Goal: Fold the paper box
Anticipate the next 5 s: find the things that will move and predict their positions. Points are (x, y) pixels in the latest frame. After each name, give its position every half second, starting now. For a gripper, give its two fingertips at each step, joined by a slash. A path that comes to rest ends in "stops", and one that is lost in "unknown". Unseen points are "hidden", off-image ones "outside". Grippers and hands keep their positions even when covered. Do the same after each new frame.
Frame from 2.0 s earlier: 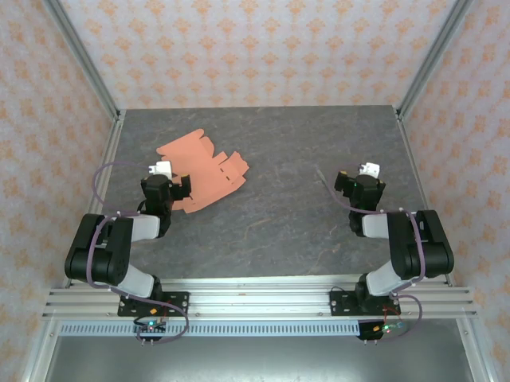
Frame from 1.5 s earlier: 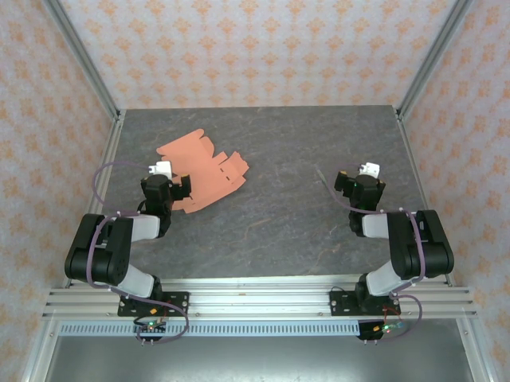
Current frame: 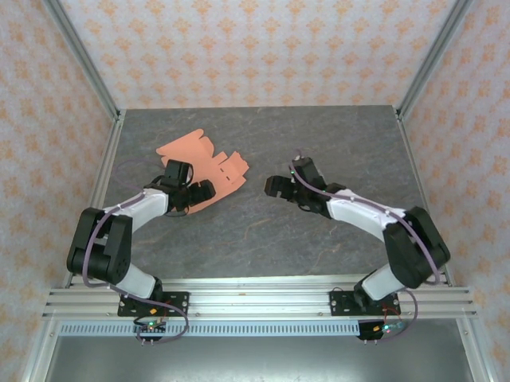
salmon paper box: (199, 171) (198, 175) (199, 179) (197, 178) (233, 176) (260, 185) (264, 193) (266, 196) stops
robot's left gripper: (191, 200)/(210, 192) (215, 206)/(232, 196) (186, 187)/(205, 175) (177, 190)/(198, 179) (178, 189)/(199, 178) (213, 168)/(234, 168) (236, 140)/(251, 153) (251, 159)/(253, 162) (251, 165)/(251, 165) stops
robot's right gripper: (270, 186)/(293, 191) (253, 191)/(267, 198) (236, 187)/(249, 192) (229, 183)/(231, 185) (260, 166)/(260, 166) (284, 165)/(284, 165) (290, 168)/(290, 168) (292, 167)/(292, 167) (290, 171)/(293, 169) (290, 175)/(294, 172) (291, 174)/(292, 173)

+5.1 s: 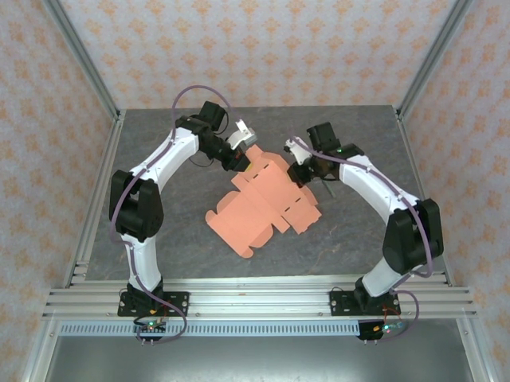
salmon paper box: (265, 200) (265, 195) (262, 192) (266, 193) (259, 192) (261, 195) (261, 197) (258, 198) (253, 198) (256, 198) (260, 197)
robot's left gripper: (251, 166)/(251, 167) (250, 162)/(251, 162) (248, 158)/(250, 160) (228, 165)/(238, 169) (221, 174)/(233, 173) (256, 193)/(258, 192) (260, 193)/(260, 193) (261, 195)/(261, 195) (262, 193)/(262, 193) (260, 194)/(260, 193) (230, 192)/(236, 187)
robot's right gripper: (291, 174)/(291, 174) (290, 171)/(290, 171) (288, 169)/(288, 169) (294, 172)/(294, 172) (290, 174)/(290, 174) (292, 178)/(292, 178) (290, 175)/(290, 175) (282, 177)/(282, 177) (267, 178)/(267, 178) (270, 175)/(270, 175) (278, 171)/(278, 171)

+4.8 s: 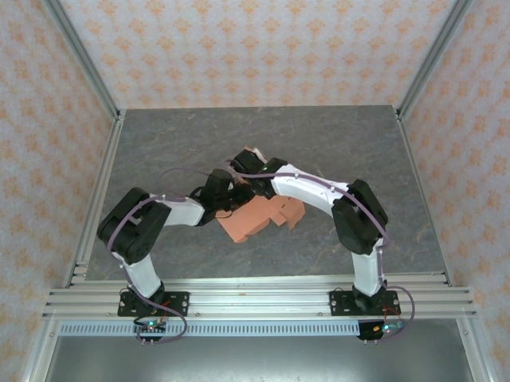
salmon paper box: (257, 198) (264, 195) (268, 191) (268, 192) (269, 192) (270, 192) (270, 192) (270, 193) (269, 194) (267, 194) (264, 195)
robot's left gripper: (249, 195)/(254, 192) (218, 183)/(226, 179) (225, 176)/(237, 177) (234, 175)/(248, 179) (245, 178)/(254, 182) (251, 181)/(259, 184) (248, 179)/(253, 181) (251, 182)/(252, 182) (252, 181)/(255, 183) (240, 164)/(248, 169) (250, 151)/(258, 156)
robot's right gripper: (277, 173)/(277, 173) (278, 164)/(278, 164) (283, 161)/(283, 161) (282, 164)/(282, 164) (282, 162)/(282, 162) (283, 162)/(283, 162) (283, 164)/(283, 164) (284, 162)/(284, 162) (284, 162)/(284, 162) (284, 166)/(284, 166) (280, 166)/(280, 166)

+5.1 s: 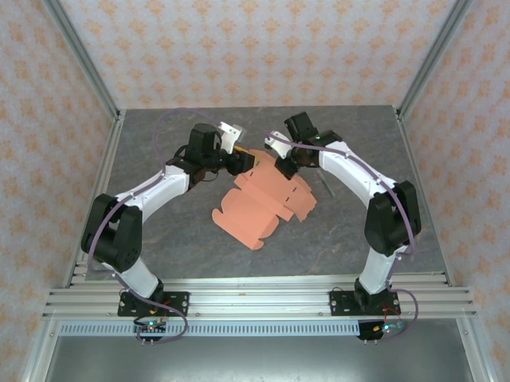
salmon paper box: (263, 196) (261, 193) (260, 192) (259, 192) (258, 193) (258, 193) (260, 193) (264, 192) (269, 192) (272, 188) (273, 186)
robot's left gripper: (247, 153)/(256, 158) (247, 151)/(256, 156) (248, 149)/(257, 155) (247, 149)/(254, 154) (247, 142)/(255, 147) (254, 150)/(258, 153) (262, 154)/(267, 159) (230, 158)/(241, 162) (200, 160)/(215, 160) (213, 161)/(225, 162) (224, 164)/(233, 166)
robot's right gripper: (280, 166)/(280, 166) (279, 163)/(279, 163) (278, 164)/(278, 164) (277, 163)/(277, 163) (277, 163)/(277, 163) (277, 163)/(277, 163) (278, 164)/(278, 164) (284, 160)/(284, 160) (278, 163)/(278, 163) (276, 158)/(276, 158) (274, 156)/(274, 156)

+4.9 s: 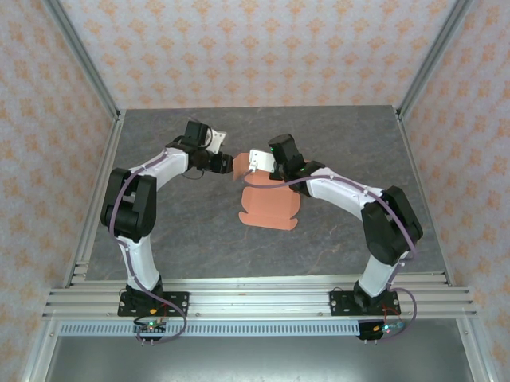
robot's left gripper: (223, 164)/(233, 166) (224, 167)/(233, 169) (235, 168)/(243, 172) (239, 173)/(246, 176) (243, 175)/(249, 178) (247, 177)/(253, 180) (249, 175)/(254, 178) (251, 177)/(256, 181) (251, 175)/(257, 179) (251, 169)/(256, 173) (248, 167)/(257, 172)

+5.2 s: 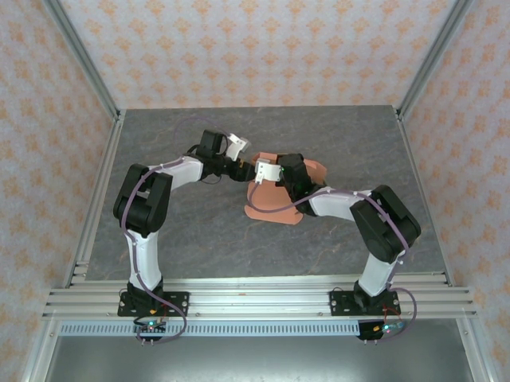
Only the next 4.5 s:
robot's left gripper: (249, 167)/(258, 172) (253, 169)/(260, 173) (254, 164)/(262, 169) (256, 163)/(264, 167) (255, 164)/(263, 168) (255, 163)/(262, 168) (256, 163)/(263, 167) (256, 162)/(263, 166) (257, 158)/(264, 162) (257, 156)/(262, 157)

